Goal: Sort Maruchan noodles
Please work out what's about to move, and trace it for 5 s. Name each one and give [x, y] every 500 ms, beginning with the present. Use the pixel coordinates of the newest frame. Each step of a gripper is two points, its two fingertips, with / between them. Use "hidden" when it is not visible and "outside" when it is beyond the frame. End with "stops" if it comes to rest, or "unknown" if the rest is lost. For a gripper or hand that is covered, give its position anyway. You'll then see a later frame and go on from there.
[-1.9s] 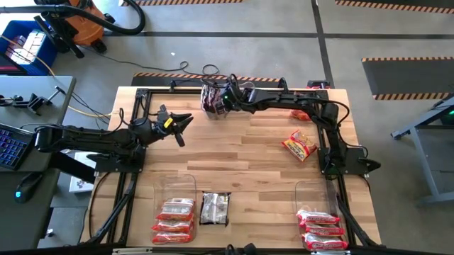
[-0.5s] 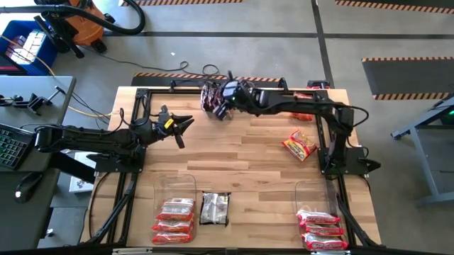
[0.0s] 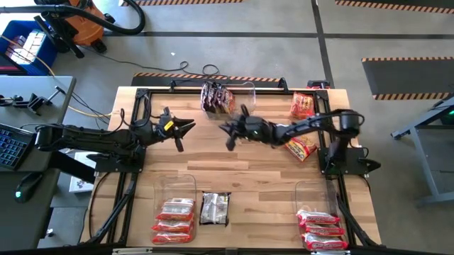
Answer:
red and yellow noodle packet: [299, 145] [299, 145] hidden hidden [293, 152] [285, 154] [257, 160] [253, 159] [250, 159] [252, 162] [254, 165]
robot's left gripper: [194, 121]/[196, 124] [198, 133]/[198, 136] [202, 144]/[202, 147] [208, 157]/[207, 160] [217, 162]/[216, 165] [229, 159]/[228, 163] [239, 159]/[238, 168] [240, 159]/[240, 168] [239, 155]/[239, 155] [246, 161]/[246, 161] [246, 161]/[246, 161]
robot's right gripper: [219, 125]/[219, 125] [264, 136]/[264, 136] [304, 145]/[304, 145] [296, 160]/[296, 160] [293, 153]/[293, 153] [290, 156]/[290, 156] [267, 165]/[267, 165] [263, 166]/[263, 166] [256, 166]/[257, 163] [255, 163]/[256, 152] [254, 168]/[256, 158]

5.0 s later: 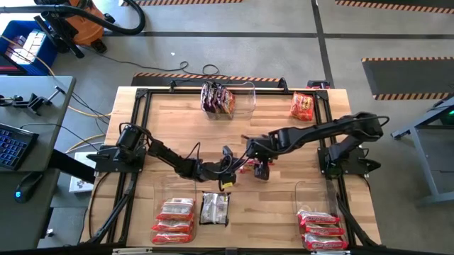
red and yellow noodle packet: [254, 165] [255, 166] [251, 174] [269, 176] [302, 189] [314, 195] [316, 198] [316, 198] [316, 203] stops
robot's left gripper: [246, 161]/[246, 161] [246, 162]/[246, 162] [240, 162]/[240, 165] [229, 152]/[229, 154] [228, 150]/[227, 152] stops
robot's right gripper: [254, 168]/[256, 158] [255, 169]/[256, 163] [261, 172]/[261, 168] [275, 180]/[276, 176] [304, 193]/[305, 189] [317, 197]/[318, 194] [319, 202]/[320, 195] [321, 205]/[323, 197] [322, 201]/[322, 201] [323, 206]/[324, 202] [323, 217]/[324, 212]

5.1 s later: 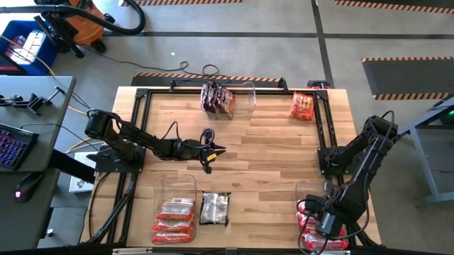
black and silver noodle packet: [215, 208] [215, 208] [215, 208] [216, 205] [223, 187] [229, 170] [232, 165] [236, 162] [240, 160] [242, 159] [243, 161]
robot's left gripper: [226, 149]/[226, 150] [227, 161]/[227, 163] [223, 174]/[222, 176] [222, 175]/[221, 177] [224, 177]/[223, 179] [220, 174]/[219, 176] [219, 173]/[219, 175] [220, 169]/[219, 171] [226, 158]/[225, 163] [227, 152]/[227, 161] [228, 158]/[227, 162]
robot's right gripper: [323, 215]/[323, 212] [296, 189]/[296, 189] [263, 177]/[263, 177] [229, 201]/[229, 201] [225, 200]/[225, 200] [235, 170]/[235, 170] [236, 181]/[236, 181] [256, 162]/[256, 162] [255, 165]/[255, 165] stops

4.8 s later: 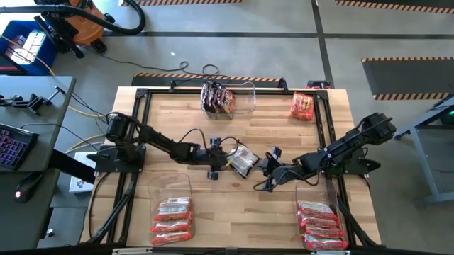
robot's left gripper: [228, 155]/[227, 162] [229, 162]/[229, 163] [234, 164]/[234, 164] [238, 165]/[238, 165] [240, 162]/[240, 162] [237, 170]/[237, 170] [241, 178]/[241, 178] [247, 178]/[247, 178] stops
robot's right gripper: [255, 167]/[255, 167] [253, 167]/[253, 167] [250, 170]/[252, 164] [249, 175]/[253, 166] [250, 188]/[254, 182] [254, 174]/[257, 169] [251, 169]/[255, 164] [250, 165]/[254, 161] [248, 170]/[252, 167] [241, 172]/[248, 167] [240, 171]/[247, 167]

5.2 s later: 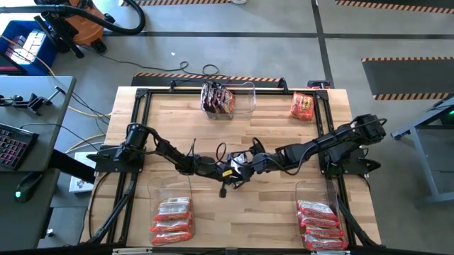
black and silver noodle packet: [240, 167] [239, 168] [238, 168] [238, 157] [240, 130] [242, 102] [237, 99] [236, 101] [234, 101] [230, 101] [228, 101]
robot's left gripper: [247, 181]/[247, 181] [247, 181]/[247, 181] [244, 181]/[244, 184] [227, 168]/[226, 173] [212, 151]/[212, 155] stops
robot's right gripper: [238, 169]/[245, 165] [234, 173]/[240, 170] [236, 172]/[238, 170] [238, 158]/[239, 156] [243, 114]/[245, 113] [242, 92]/[246, 91] [236, 94]/[239, 93] [237, 94]/[240, 94] [235, 97]/[239, 96] [224, 95]/[229, 94] [225, 98]/[231, 96]

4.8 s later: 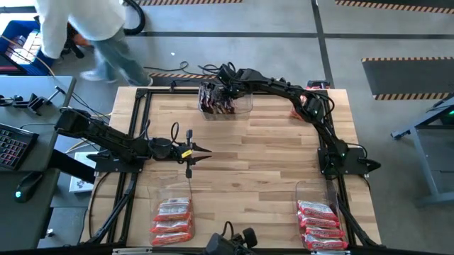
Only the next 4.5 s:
robot's right gripper: [225, 97]/[231, 96] [224, 96]/[230, 93] [225, 93]/[225, 93] [220, 88]/[220, 88] [233, 94]/[233, 94] [283, 112]/[283, 112] [290, 109]/[290, 109] [300, 101]/[300, 101] stops

